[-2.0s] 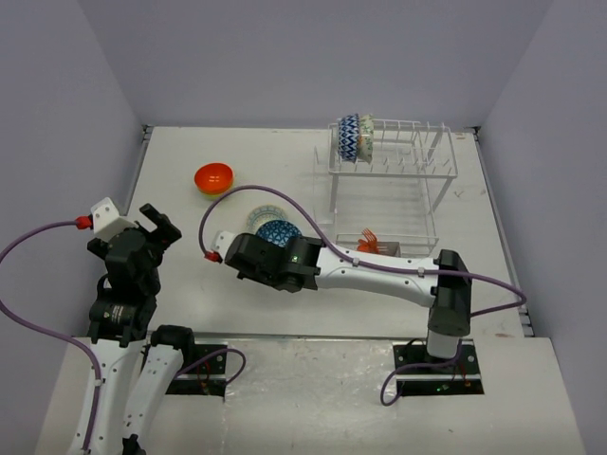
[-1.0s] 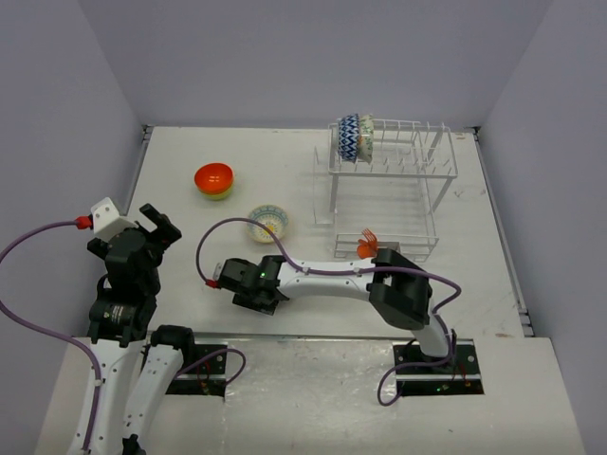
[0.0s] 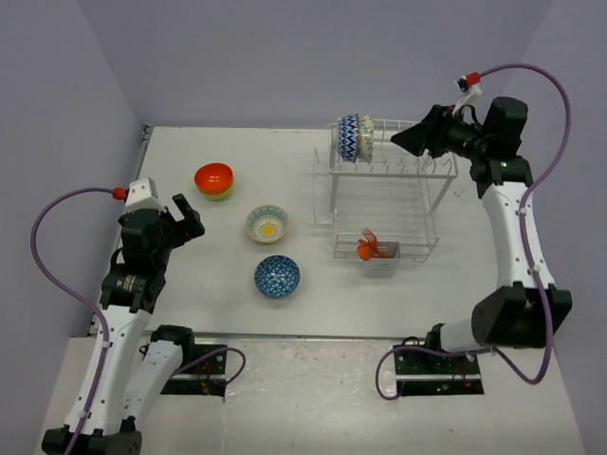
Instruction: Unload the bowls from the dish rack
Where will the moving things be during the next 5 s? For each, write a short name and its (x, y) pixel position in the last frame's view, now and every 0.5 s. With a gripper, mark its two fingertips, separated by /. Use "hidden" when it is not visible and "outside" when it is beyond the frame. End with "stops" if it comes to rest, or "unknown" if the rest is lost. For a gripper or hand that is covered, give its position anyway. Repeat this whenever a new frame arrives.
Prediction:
cream bowl with orange flower: (363, 138) (363, 138) (363, 138) (363, 138) (363, 138) (370, 128) (380, 116) (281, 155) (267, 212) stops
robot's left gripper: (161, 225)/(196, 213) (165, 224)/(200, 213) (168, 222)/(202, 212) (169, 222)/(203, 212) (169, 222)/(203, 212) (169, 222)/(203, 212) (168, 221)/(203, 212) (134, 234)/(168, 214) (121, 239)/(154, 215) stops
robot's right gripper: (392, 137)/(405, 135) (381, 139)/(384, 139) (370, 135)/(371, 135) (359, 137)/(359, 137) (364, 137)/(364, 137) (369, 136)/(369, 136) (388, 118)/(388, 118) (273, 172)/(274, 171) (263, 228)/(263, 227) stops

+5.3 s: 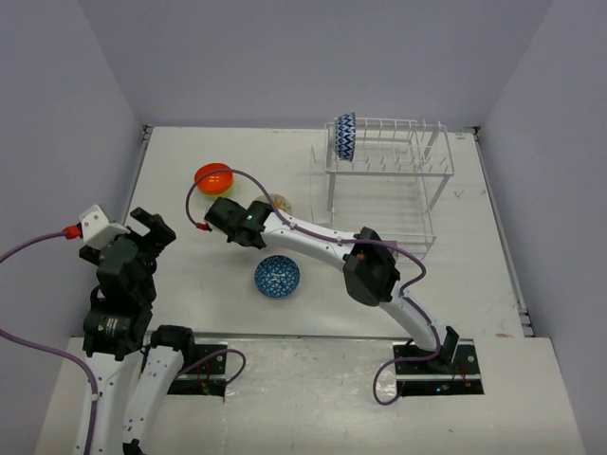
blue zigzag bowl with red interior: (345, 136) (345, 136) (345, 136) (345, 136) (345, 136) (345, 136) (346, 136) (350, 126) (332, 136) (304, 213) (292, 234)
robot's left gripper: (124, 238)/(157, 215) (124, 238)/(157, 215) (124, 238)/(158, 215) (157, 227)/(192, 214) (172, 225)/(206, 216) (174, 224)/(208, 216) (175, 224)/(209, 216) (173, 223)/(208, 215) (166, 223)/(200, 214) (138, 230)/(173, 213) (152, 227)/(187, 213)
robot's right gripper: (265, 230)/(266, 230) (262, 236)/(264, 225) (248, 225)/(263, 196) (368, 127)/(393, 118) (357, 137)/(363, 137) (349, 138)/(350, 138) (347, 138)/(347, 138) (352, 129)/(352, 129) (326, 151)/(326, 150) (290, 242)/(290, 241) (280, 255)/(280, 254)

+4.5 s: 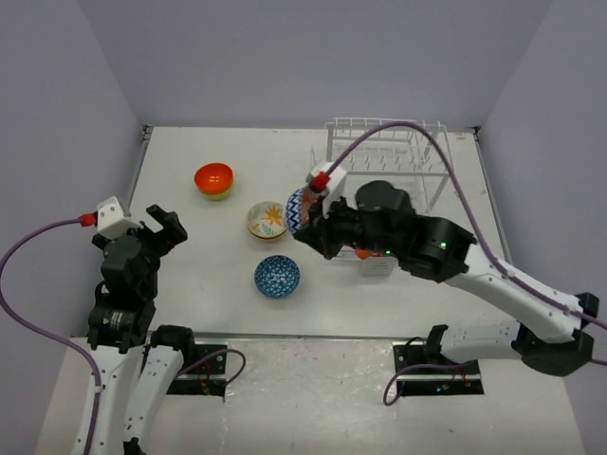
blue zigzag bowl with red interior: (305, 211) (292, 234) hidden (278, 272) stops
robot's left gripper: (138, 230)/(173, 213) (152, 228)/(187, 213) (151, 227)/(186, 213) (148, 228)/(183, 213) (146, 229)/(181, 213) (144, 230)/(179, 214) (144, 230)/(179, 214) (144, 229)/(180, 213) (154, 228)/(189, 215) (140, 227)/(177, 212) (150, 230)/(186, 217)
robot's right gripper: (295, 232)/(296, 231) (282, 257)/(283, 256) (274, 270)/(274, 270) (272, 292)/(272, 292) (271, 294)/(272, 293) (270, 294)/(271, 291) (273, 298)/(277, 284) (273, 276)/(291, 249) (393, 215)/(433, 210) (428, 244)/(467, 249) (423, 245)/(461, 251)

